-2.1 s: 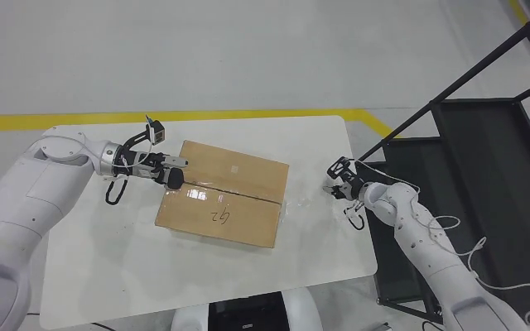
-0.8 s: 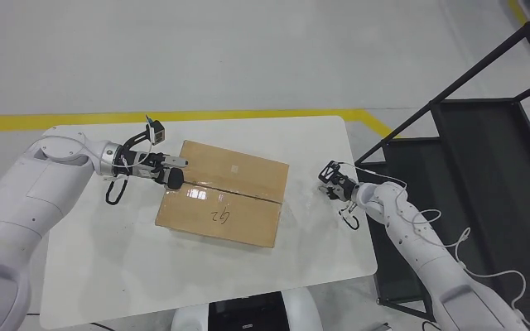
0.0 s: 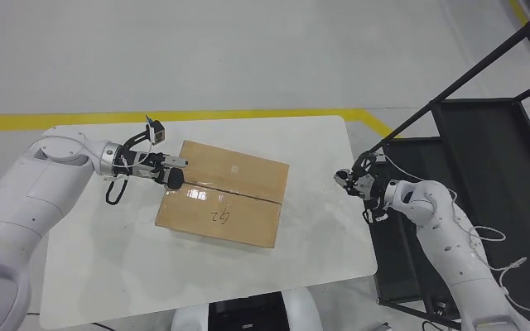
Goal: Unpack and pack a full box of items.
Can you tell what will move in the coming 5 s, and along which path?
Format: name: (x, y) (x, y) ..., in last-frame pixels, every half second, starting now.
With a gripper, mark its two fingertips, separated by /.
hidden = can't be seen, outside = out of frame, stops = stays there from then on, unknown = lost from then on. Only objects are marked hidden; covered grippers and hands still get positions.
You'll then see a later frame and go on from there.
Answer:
brown cardboard box: (225, 195) (225, 195) (225, 195) (226, 195) (230, 197) (244, 202) stops
clear packing tape strip: (320, 202) (321, 202) (306, 195) (278, 187) (296, 168) (320, 164) (326, 164) (328, 165) (327, 167) (307, 175) (292, 172)
robot's left gripper: (181, 182)/(185, 161) (182, 181)/(188, 160) (174, 175)/(177, 154) (160, 166)/(163, 145) (182, 180)/(194, 164) (197, 188)/(211, 175) (186, 171)/(188, 156) (203, 187)/(208, 175) (201, 191)/(212, 182) stops
robot's right gripper: (333, 178)/(333, 177) (334, 176)/(334, 176) (310, 176)/(310, 175) (281, 164)/(281, 163) (307, 140)/(307, 139) (338, 124)/(339, 123) (357, 115)/(357, 114) (355, 115)/(356, 115) (368, 111)/(368, 111) (323, 143)/(324, 143) (292, 133)/(292, 133)

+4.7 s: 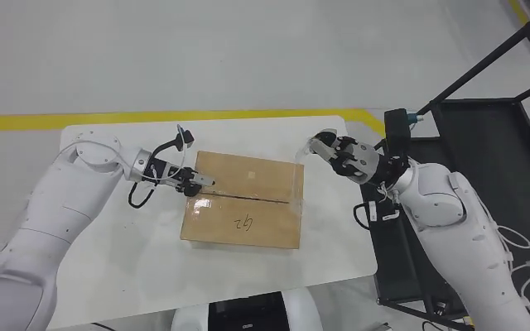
brown cardboard box: (245, 202) (245, 202) (246, 202) (248, 203) (255, 204) (264, 206) (269, 208) stops
clear packing tape strip: (297, 178) (289, 169) (275, 170) (274, 170) (280, 172) (281, 179) (280, 184) (280, 185) (281, 184) (277, 185) (270, 199)
robot's left gripper: (200, 191)/(213, 182) (199, 193)/(212, 184) (195, 183)/(203, 170) (189, 187)/(198, 173) (210, 194)/(220, 182) (220, 195)/(230, 183) (205, 184)/(211, 167) (186, 181)/(186, 163) (184, 184)/(184, 167) stops
robot's right gripper: (308, 142)/(308, 142) (291, 128)/(291, 128) (267, 132)/(267, 132) (268, 125)/(268, 124) (279, 124)/(279, 123) (276, 133)/(276, 133) (262, 152)/(262, 151) (265, 145)/(265, 145) (261, 147)/(262, 147) (248, 159)/(263, 141) (233, 192)/(260, 150)

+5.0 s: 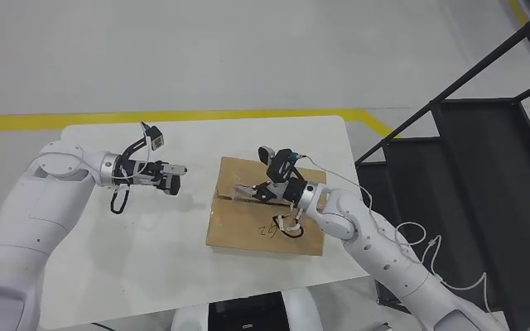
clear packing tape strip: (270, 199) (265, 195) (264, 192) (271, 190) (276, 191) (274, 196) (271, 201) (268, 204) stops
robot's left gripper: (184, 186)/(184, 169) (185, 187)/(186, 170) (188, 188)/(189, 171) (193, 177)/(187, 159) (205, 183)/(202, 162) (208, 184)/(202, 160) (199, 186)/(198, 168) (200, 185)/(199, 169) (208, 185)/(211, 173) (215, 189)/(219, 181) (220, 192)/(226, 188)
robot's right gripper: (233, 192)/(260, 150) (234, 183)/(261, 136) (220, 179)/(248, 125) (231, 171)/(263, 119) (255, 170)/(282, 116) (249, 178)/(270, 123) (241, 179)/(266, 125) (241, 202)/(253, 146) stops

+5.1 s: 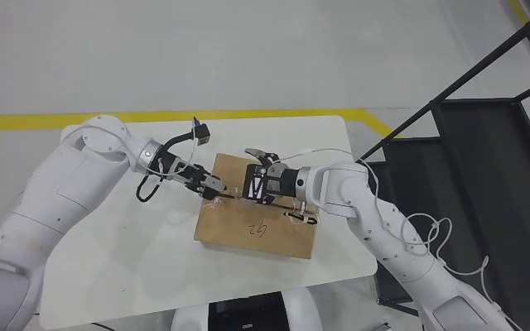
clear packing tape strip: (266, 203) (265, 203) (264, 195) (259, 198) (259, 195) (249, 202) (244, 209) (243, 215) (243, 212) (247, 205) (247, 205)
robot's left gripper: (219, 192)/(225, 188) (216, 195)/(223, 191) (223, 202)/(227, 199) (202, 162)/(193, 153) (198, 160)/(189, 151) (198, 160)/(189, 151) (198, 160)/(189, 151) (194, 156)/(185, 144) (194, 155)/(184, 142) (196, 163)/(186, 149) (165, 152)/(154, 135)
robot's right gripper: (240, 204)/(249, 148) (238, 203)/(247, 147) (231, 182)/(243, 126) (225, 192)/(240, 136) (231, 180)/(253, 125) (215, 190)/(233, 140) (211, 202)/(224, 152) (204, 229)/(211, 172) (210, 208)/(223, 150) (222, 197)/(228, 137) (245, 184)/(256, 126)

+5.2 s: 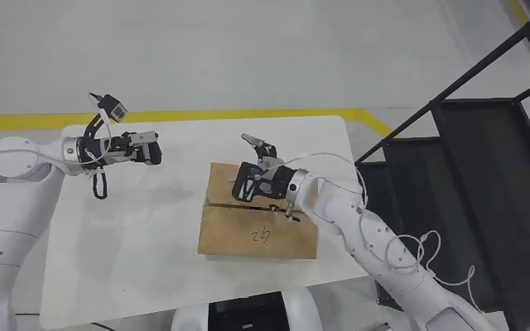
clear packing tape strip: (247, 204) (242, 211) (238, 217) (235, 218) stops
robot's left gripper: (165, 152)/(154, 135) (165, 152)/(154, 135) (165, 152)/(154, 135) (168, 154)/(157, 137) (191, 186)/(188, 169) (200, 212)/(203, 201) (207, 213)/(211, 204) (210, 211)/(211, 211) (201, 199)/(201, 199) (209, 226)/(216, 218) (209, 245)/(214, 227)
robot's right gripper: (228, 187)/(247, 132) (212, 210)/(220, 157) (208, 238)/(207, 180) (227, 249)/(217, 186) (254, 242)/(247, 173) (286, 229)/(285, 163) (291, 231)/(290, 165) (289, 234)/(287, 171) (279, 236)/(275, 175) (275, 239)/(271, 178) (272, 251)/(265, 188)

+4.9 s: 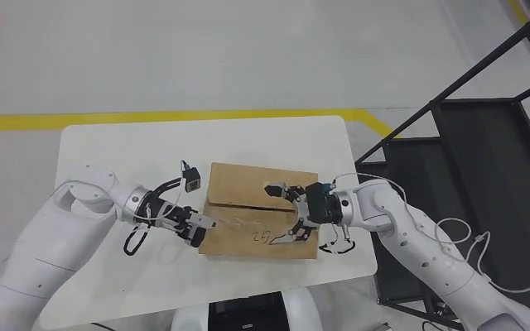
clear packing tape strip: (234, 221) (232, 220) (231, 218) (229, 215) (233, 209) stops
robot's left gripper: (208, 239)/(213, 223) (209, 238)/(212, 211) (207, 242)/(211, 212) (209, 230)/(212, 193) (219, 218)/(222, 203) (218, 200)/(218, 200) (219, 210)/(222, 203) (210, 177)/(216, 191) (203, 184)/(216, 196) (201, 168)/(218, 193) (202, 163)/(223, 198)

